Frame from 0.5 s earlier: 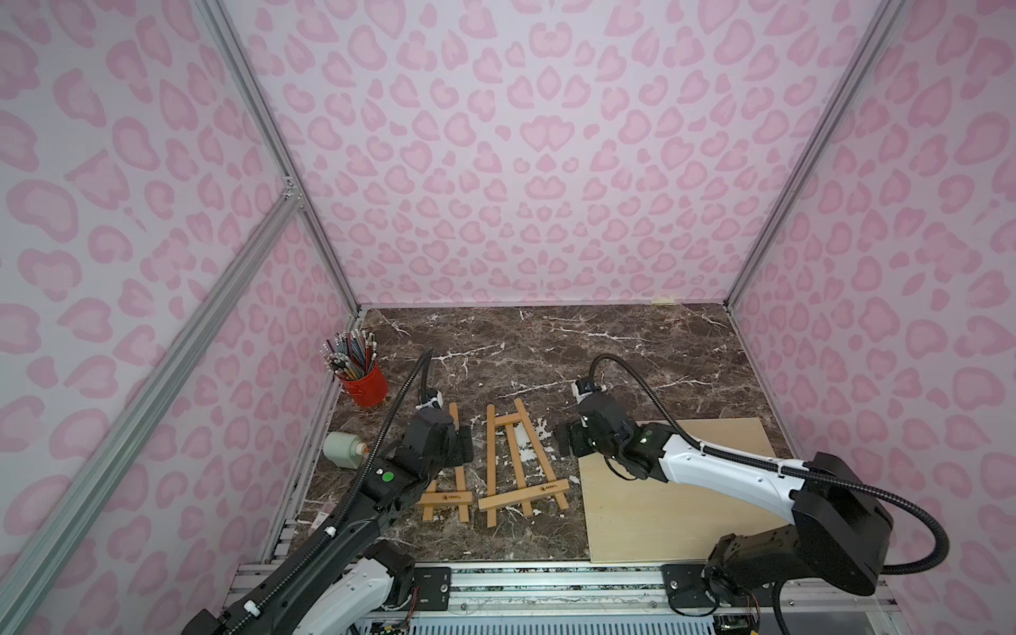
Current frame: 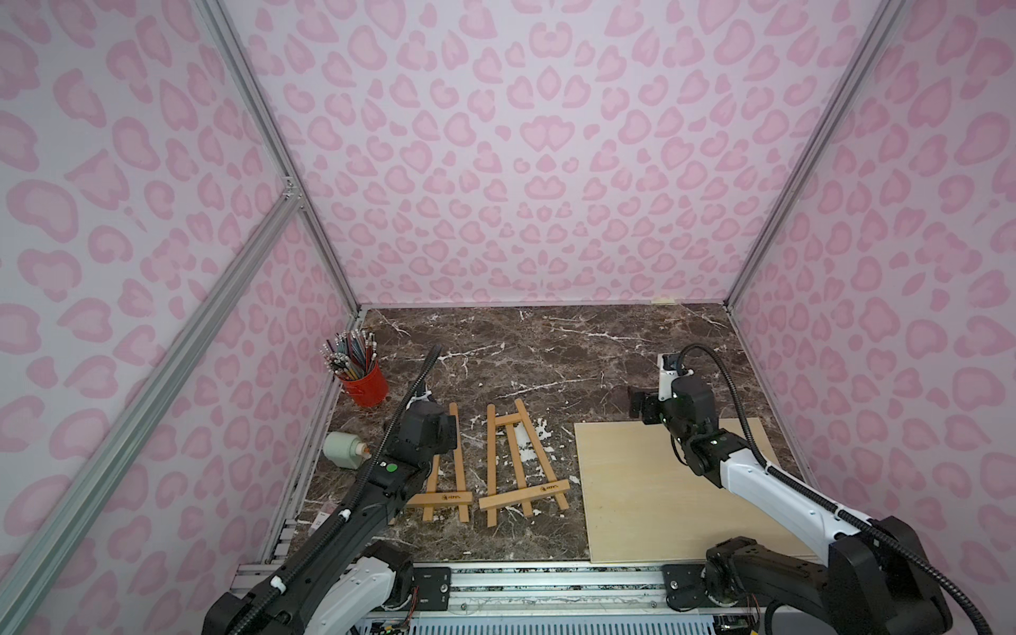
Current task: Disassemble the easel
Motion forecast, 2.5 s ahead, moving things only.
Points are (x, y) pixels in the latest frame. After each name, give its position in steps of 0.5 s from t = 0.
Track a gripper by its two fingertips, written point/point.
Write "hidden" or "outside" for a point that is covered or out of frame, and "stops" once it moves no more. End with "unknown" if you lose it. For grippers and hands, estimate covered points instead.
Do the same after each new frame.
robot's left gripper: (403, 421)/(445, 418) (391, 401)/(430, 398) (403, 389)/(441, 392) stops
robot's right gripper: (629, 389)/(668, 386) (668, 388)/(709, 392) stops

